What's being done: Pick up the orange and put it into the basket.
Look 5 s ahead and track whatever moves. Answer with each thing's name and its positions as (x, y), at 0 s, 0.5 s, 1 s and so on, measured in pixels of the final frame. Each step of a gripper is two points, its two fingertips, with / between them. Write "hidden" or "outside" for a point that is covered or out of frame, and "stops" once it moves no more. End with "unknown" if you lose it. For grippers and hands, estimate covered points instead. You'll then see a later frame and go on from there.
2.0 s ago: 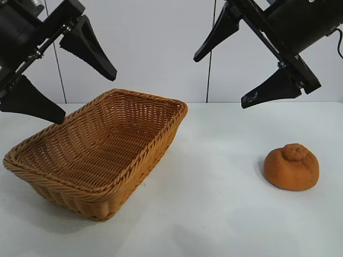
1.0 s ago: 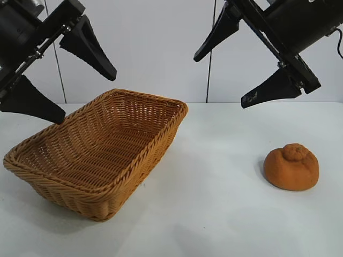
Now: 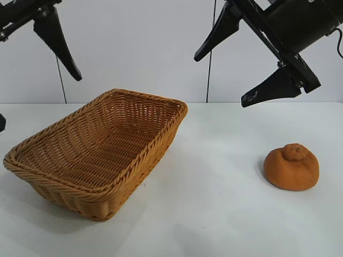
brown wicker basket: (96, 153) (96, 153) (96, 153) (96, 153) (110, 148) (112, 121) (146, 132) (148, 149) (148, 161) stops
robot's left gripper: (15, 122)/(65, 92) outside/(48, 124) (32, 199)/(74, 171) (38, 221)/(71, 199) (59, 204)/(64, 200) (48, 154)/(53, 151) (74, 154)/(79, 152) (78, 157)/(83, 156) (79, 170)/(83, 169) (71, 146)/(99, 140) (28, 82)/(57, 83)

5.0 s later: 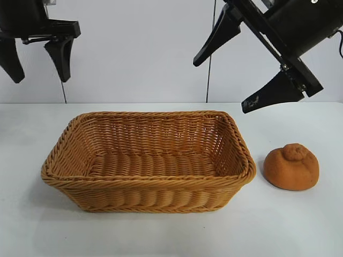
soft toy orange: (291, 167) (291, 167) (291, 167) (291, 167) (291, 167) (291, 167) (291, 167) (291, 167) (291, 167) (293, 165) (281, 135)
robot's left gripper: (28, 82)/(57, 83) outside/(16, 82) outside outside stops
robot's right gripper: (203, 80)/(233, 108) (204, 81)/(235, 108) (205, 81)/(235, 108) (205, 81)/(235, 108) (205, 82)/(235, 109) (248, 97)/(286, 111) (313, 101)/outside (307, 125)/outside (283, 168)/(318, 177) (295, 175)/(301, 177) (306, 113)/(308, 114)

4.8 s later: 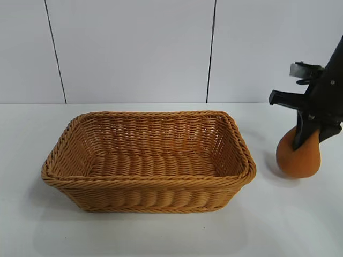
soft toy orange: (299, 152) (262, 117) (225, 81) (175, 112) (164, 151) (166, 162) stops
robot's right gripper: (299, 156)/(302, 156) (312, 84)/(314, 85) (241, 75)/(244, 76) (172, 112)/(174, 113) (161, 158)/(164, 159) (146, 162)/(180, 169) (161, 92)/(195, 93) (224, 74)/(257, 75) (311, 76)/outside outside outside

